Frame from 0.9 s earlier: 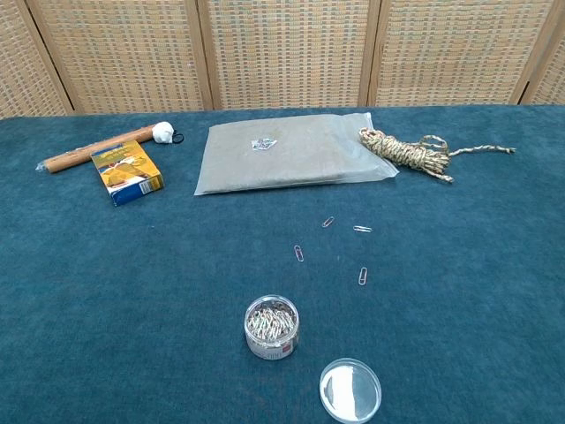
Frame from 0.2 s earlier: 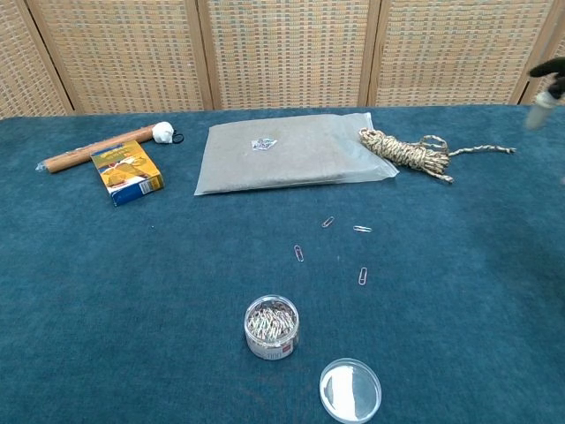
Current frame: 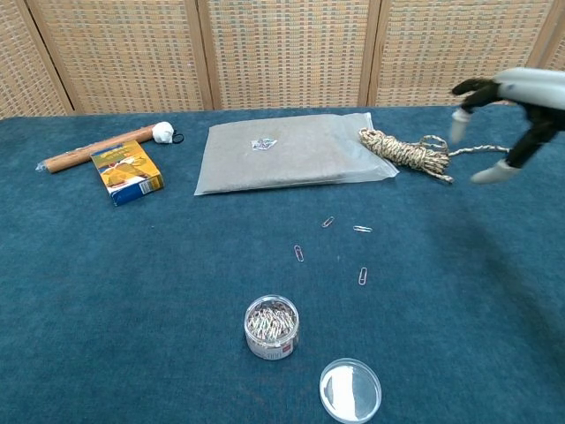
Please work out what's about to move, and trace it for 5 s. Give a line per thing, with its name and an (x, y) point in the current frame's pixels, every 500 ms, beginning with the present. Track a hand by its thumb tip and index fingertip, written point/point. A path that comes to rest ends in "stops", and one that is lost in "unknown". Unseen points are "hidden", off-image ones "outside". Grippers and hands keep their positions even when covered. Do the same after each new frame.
silver paper clip: (363, 229) (363, 229) (363, 228) (361, 224) (354, 224) (336, 210) (310, 253) (263, 322) (260, 324) hidden hidden
five-fingered robot hand: (474, 179)/(455, 140) (383, 204)/(377, 185) (368, 227)/(366, 215) (365, 232)/(362, 223) (357, 227)/(356, 222) (340, 213)/(339, 208) (317, 253)/(312, 249) (268, 319)/(261, 315) (265, 318)/(260, 315) (281, 314)/(272, 305) (305, 279)/(281, 257)

